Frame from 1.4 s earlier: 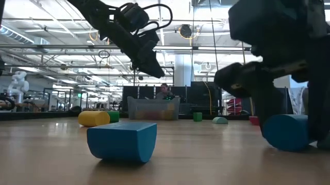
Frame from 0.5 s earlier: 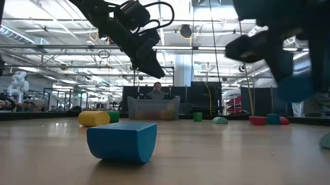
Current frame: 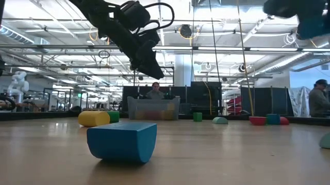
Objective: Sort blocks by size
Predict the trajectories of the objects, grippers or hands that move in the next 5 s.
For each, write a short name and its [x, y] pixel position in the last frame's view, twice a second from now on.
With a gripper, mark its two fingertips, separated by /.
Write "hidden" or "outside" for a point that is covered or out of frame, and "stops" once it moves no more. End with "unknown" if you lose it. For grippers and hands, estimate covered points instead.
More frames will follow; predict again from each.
robot's left gripper: [160, 78]/[163, 76] [160, 78]/[163, 76] [160, 78]/[163, 76] [161, 77]/[164, 75] [161, 77]/[165, 75] [154, 81]/[157, 81] [132, 66]/[136, 66] [113, 69]/[114, 70] [102, 98]/[102, 101] [106, 109]/[106, 110] [108, 123]/[107, 126]
robot's right gripper: outside/[314, 37] outside outside outside outside outside [275, 52]/[268, 55] [190, 55]/[189, 59] [174, 91]/[174, 92] [174, 91]/[173, 93] [172, 89]/[172, 91]

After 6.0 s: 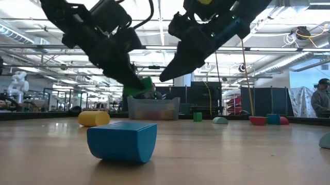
long green block: [138, 87] [142, 78] [146, 68] [148, 60] [148, 60] [156, 66] [198, 62] [281, 39] hidden hidden hidden
robot's left gripper: [146, 90]/[143, 89] [149, 83]/[147, 79] [154, 73]/[151, 67] [157, 65]/[153, 57] [157, 65]/[153, 58] [157, 66]/[153, 59] [147, 56]/[140, 41] [139, 66]/[131, 53] [127, 79]/[119, 66] [115, 88]/[106, 78] [105, 94]/[93, 86]
robot's right gripper: [160, 78]/[161, 80] [158, 68]/[156, 61] [159, 69]/[154, 59] [156, 65]/[154, 59] [153, 61]/[150, 55] [153, 62]/[151, 58] [200, 68]/[194, 66] [298, 23]/[283, 31] outside outside outside

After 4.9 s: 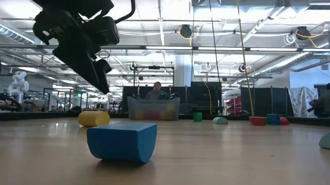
yellow rounded block: [94, 119] [94, 119] [95, 119] [106, 119] [134, 96] [158, 61] [168, 41] [170, 35] [170, 30] [170, 29] [200, 23]
robot's left gripper: [107, 92]/[96, 84] [105, 97]/[92, 93] [94, 125]/[79, 126] [102, 125]/[95, 127] [132, 106]/[128, 105] [158, 71]/[154, 67] [169, 54]/[165, 49] [172, 45]/[169, 40] [174, 39]/[172, 34] [174, 41]/[173, 36] [169, 51]/[165, 44]
robot's right gripper: outside outside outside outside/[317, 1] [276, 15]/[267, 21] [225, 20]/[220, 27] [192, 27]/[189, 35] [174, 23]/[173, 31] [171, 26]/[170, 32] [170, 24]/[169, 28] [200, 17]/[196, 23]

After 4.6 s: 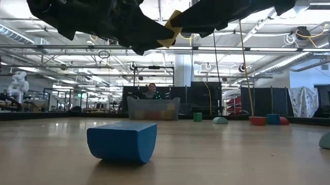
yellow rounded block: [170, 29] [216, 21] hidden hidden hidden hidden hidden hidden hidden hidden hidden
robot's left gripper: [175, 41]/[173, 35] [165, 53]/[159, 46] [129, 78]/[115, 66] [96, 77]/[75, 63] [57, 94]/[35, 83] [42, 100]/[18, 90] outside outside outside outside outside
robot's right gripper: [171, 23]/[170, 27] [213, 19]/[208, 25] outside/[310, 32] outside outside outside outside outside outside outside outside

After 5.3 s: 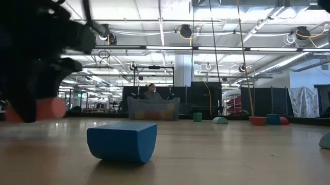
red rounded block: [36, 110] [127, 81] [155, 62] [170, 68] [180, 84] [183, 89] [210, 84] [277, 58] [321, 32] hidden hidden
robot's left gripper: [48, 118]/[33, 121] [135, 90]/[130, 86] [170, 66]/[166, 57] [179, 68]/[174, 60] [194, 90]/[189, 83] [194, 92]/[189, 85] [197, 90]/[192, 82] [196, 95]/[193, 89] [194, 99]/[194, 94] [193, 100]/[194, 98] [191, 99]/[193, 100]
robot's right gripper: outside [291, 15]/[277, 20] [226, 46]/[218, 42] [200, 44]/[189, 42] [198, 81]/[184, 76] [191, 87]/[181, 83] [209, 77]/[199, 75] [284, 48]/[270, 53] outside outside outside

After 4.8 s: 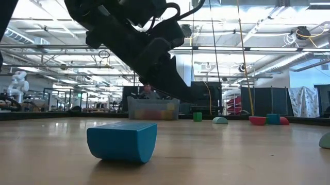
robot's left gripper: [191, 100]/[194, 99] [190, 98]/[193, 100] [192, 96]/[196, 97] [186, 102]/[190, 103] [185, 102]/[190, 103] [179, 101]/[185, 100] [179, 97]/[184, 96] [161, 116]/[165, 116] [155, 118]/[159, 118] [158, 108]/[161, 107] [155, 110]/[158, 110]
robot's right gripper: outside outside outside [280, 27]/[289, 31] [244, 61]/[254, 65] [243, 91]/[249, 91] [221, 96]/[226, 96] [191, 102]/[194, 103] [196, 110]/[201, 109] [198, 109]/[202, 107] [202, 124]/[206, 122]

